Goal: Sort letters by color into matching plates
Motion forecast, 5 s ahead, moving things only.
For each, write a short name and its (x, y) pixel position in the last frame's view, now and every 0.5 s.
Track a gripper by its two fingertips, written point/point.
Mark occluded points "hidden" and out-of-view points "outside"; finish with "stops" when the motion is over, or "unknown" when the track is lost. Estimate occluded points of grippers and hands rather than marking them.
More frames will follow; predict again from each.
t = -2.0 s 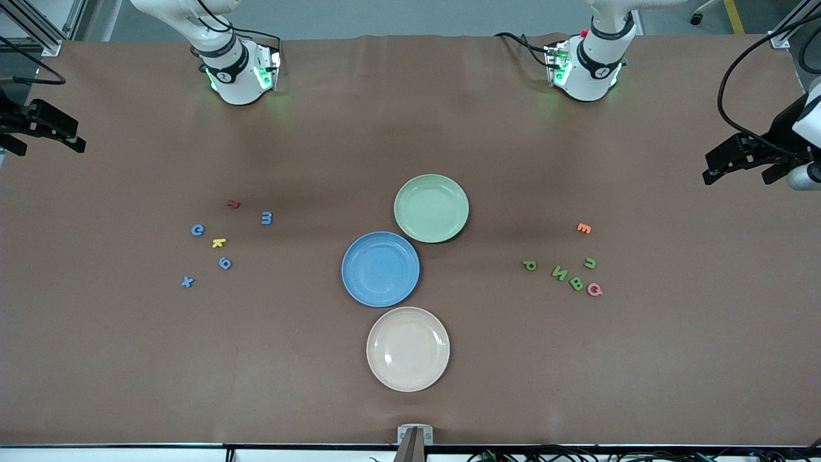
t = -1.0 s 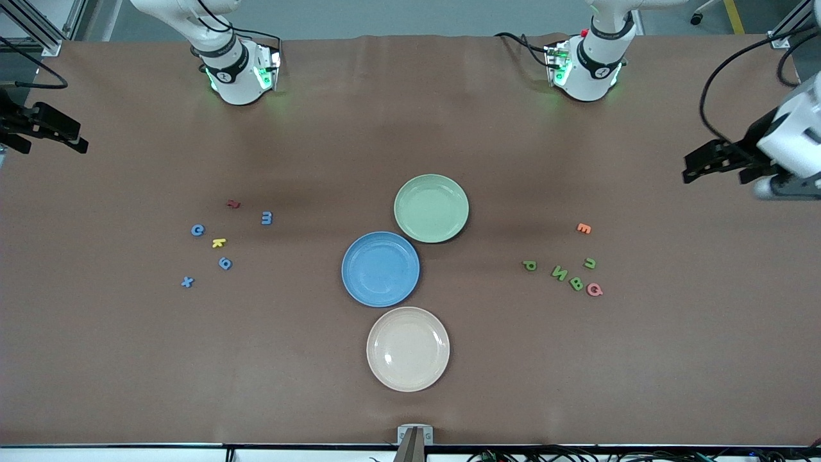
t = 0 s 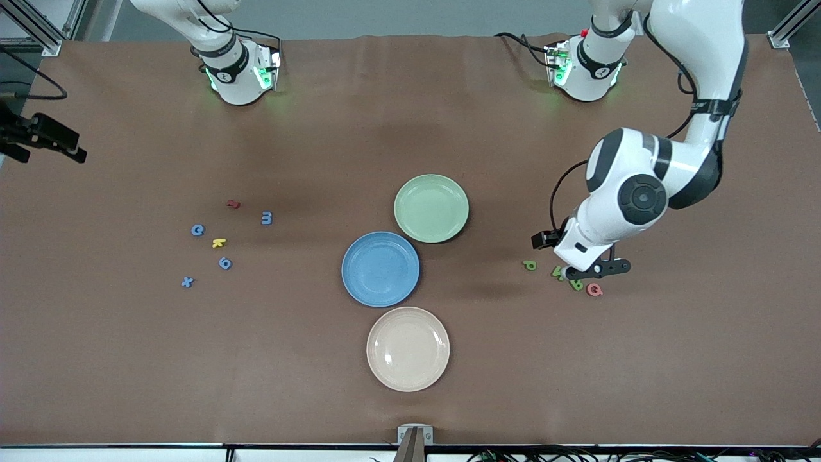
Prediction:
robot's left gripper: (541, 246)/(578, 240) (525, 250)/(559, 246) (518, 262)/(550, 258) (517, 269)/(545, 265) (521, 268)/(539, 266) (525, 269)/(535, 268) (523, 268)/(534, 266) (494, 247)/(504, 244) (452, 218)/(462, 216) (437, 206)/(447, 204) (429, 201)/(439, 199)
robot's right gripper: (32, 159)/(84, 158) (44, 193)/(91, 196) (86, 215)/(128, 218) (133, 225)/(168, 228) (155, 227)/(179, 230) (171, 228)/(193, 231) (177, 229)/(199, 231) (180, 229)/(203, 231) (184, 230)/(204, 232) (189, 232)/(200, 233) (192, 235)/(203, 236)

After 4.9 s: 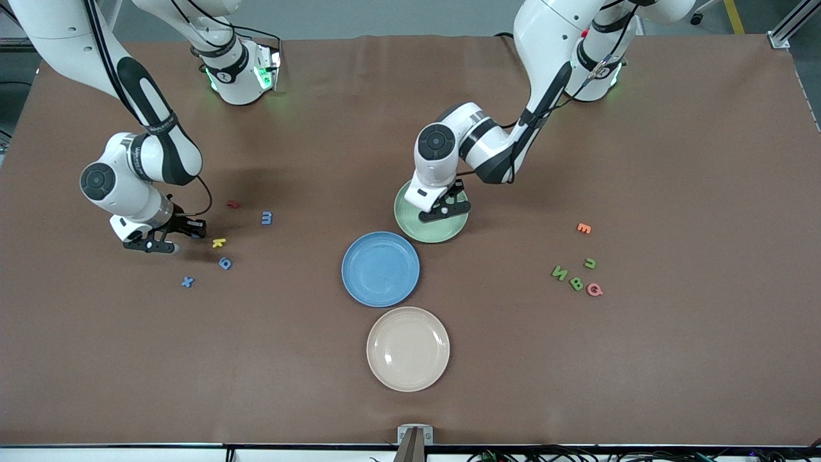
blue letter G: (199, 232) hidden hidden hidden hidden (382, 254) stops
robot's left gripper: (431, 203)/(440, 201) (422, 203)/(445, 198) (448, 227)/(479, 220) (492, 249)/(523, 245) (524, 262)/(556, 258) (547, 272)/(578, 269) (544, 272)/(575, 269) (545, 274)/(574, 271) (549, 275)/(568, 273) (551, 276)/(567, 274) (519, 263)/(535, 261)
robot's right gripper: (191, 233)/(202, 234) (218, 243)/(229, 246) (305, 238)/(315, 244) (361, 250)/(371, 257) (372, 251)/(381, 259) (377, 247)/(388, 256) (366, 245)/(391, 266) (323, 250)/(352, 268) (251, 245)/(284, 257) (214, 240)/(247, 246) (198, 254)/(231, 256)

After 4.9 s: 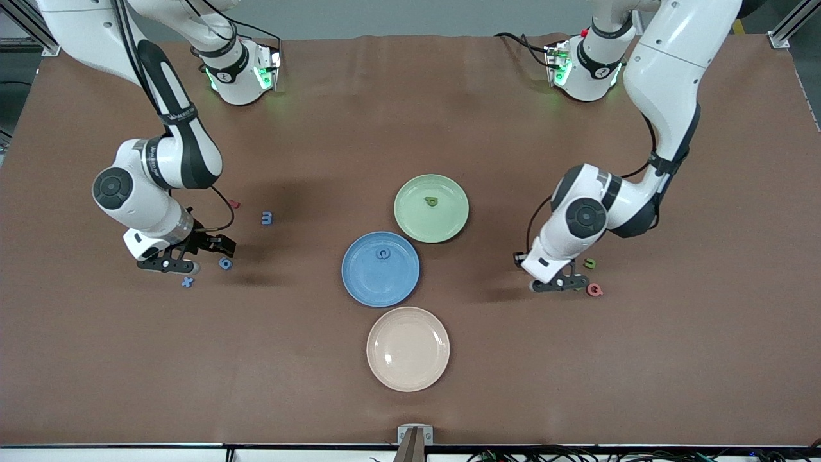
blue lowercase letter g: (224, 264) (224, 264) (224, 264) (224, 264) (226, 264) (239, 262) hidden hidden (394, 275) stops
robot's left gripper: (524, 266)/(539, 264) (470, 236)/(485, 233) (438, 207)/(453, 205) (437, 202)/(455, 200) (437, 215)/(470, 209) (482, 246)/(517, 241) (534, 268)/(569, 262) (554, 277)/(588, 271) (557, 285)/(588, 279) (558, 288)/(584, 283) (558, 290)/(579, 286)
robot's right gripper: (197, 252)/(231, 254) (202, 262)/(233, 264) (208, 262)/(236, 264) (215, 264)/(233, 265) (217, 265)/(229, 265) (232, 261)/(243, 263) (291, 259)/(302, 264) (357, 258)/(367, 266) (389, 270)/(398, 278) (390, 273)/(402, 284) (384, 266)/(407, 289)

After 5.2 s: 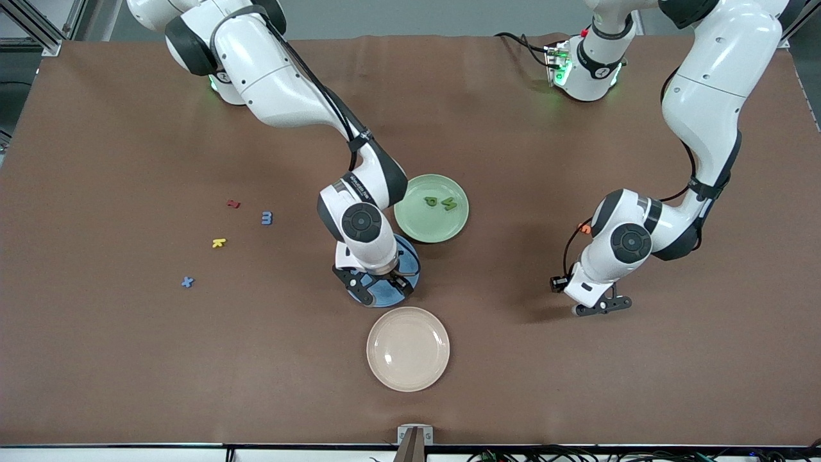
blue letter m: (267, 218) (267, 218) hidden (267, 218) (267, 218) (267, 218) (267, 218) (267, 218) (269, 219) (284, 225) (320, 239)
robot's left gripper: (559, 290)/(578, 287) (564, 291)/(573, 289) (561, 288)/(570, 286) (511, 258)/(521, 255) (451, 226)/(460, 224) (418, 220)/(427, 217) (413, 221)/(422, 218) (407, 222)/(425, 215) (415, 241)/(445, 231) (467, 257)/(501, 251) (524, 264)/(559, 260)
robot's right gripper: (381, 267)/(404, 290) (337, 262)/(366, 281) (266, 242)/(299, 252) (245, 229)/(276, 235) (248, 220)/(278, 225) (250, 218)/(276, 223) (253, 217)/(274, 220) (257, 218)/(273, 220) (261, 218)/(270, 220) (277, 224)/(285, 227) (316, 238)/(325, 242)

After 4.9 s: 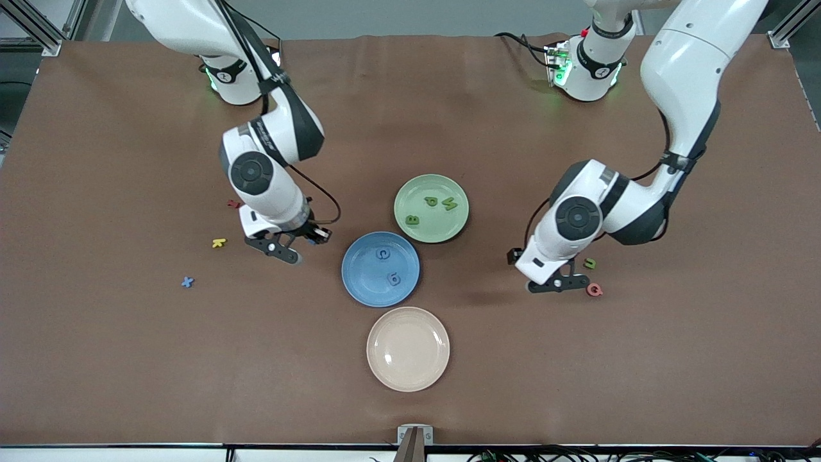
blue letter m: (314, 237) (344, 251) (369, 265) stops
robot's left gripper: (519, 263)/(554, 259) (557, 270)/(592, 269) (571, 267)/(605, 269) (579, 263)/(607, 264) (579, 263)/(600, 264) (582, 265)/(593, 266) (580, 266)/(590, 267) (546, 252)/(557, 252) (481, 221)/(492, 220) (435, 197)/(445, 195) (417, 199)/(427, 197)
robot's right gripper: (310, 236)/(319, 240) (358, 258)/(366, 263) (368, 264)/(375, 269) (372, 263)/(379, 269) (364, 256)/(388, 273) (364, 255)/(390, 273) (332, 265)/(361, 282) (263, 264)/(296, 276) (189, 282)/(223, 285) (160, 286)/(193, 286) (167, 284)/(197, 285)

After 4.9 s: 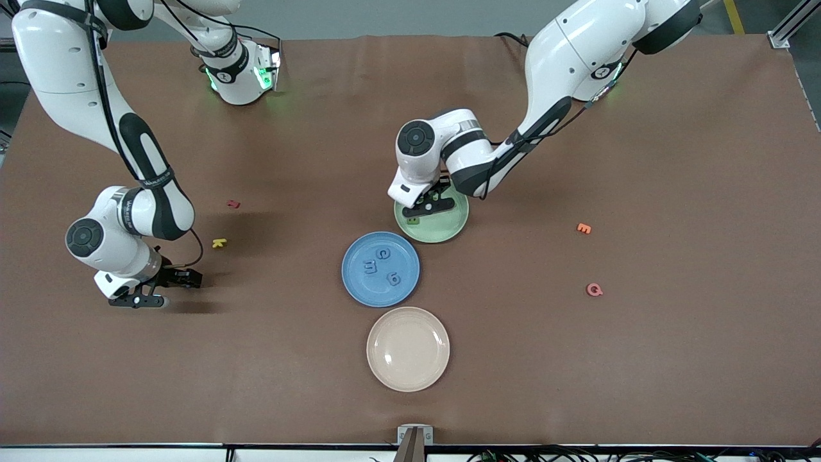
robot's left gripper: (419, 199)/(429, 196) (409, 199)/(420, 197) (397, 209)/(428, 203) (426, 247)/(461, 239) (452, 256)/(488, 250) (505, 240)/(543, 240) (581, 252)/(620, 250) (660, 239)/(701, 234) (687, 209)/(735, 205) (694, 179)/(746, 175) (694, 175)/(746, 172)
robot's right gripper: (166, 284)/(197, 285) (169, 284)/(196, 285) (174, 284)/(192, 284) (178, 284)/(189, 284) (196, 271)/(208, 273) (264, 262)/(274, 266) (332, 256)/(342, 263) (359, 257)/(368, 264) (363, 254)/(373, 263) (362, 254)/(374, 263) (306, 265)/(339, 277)

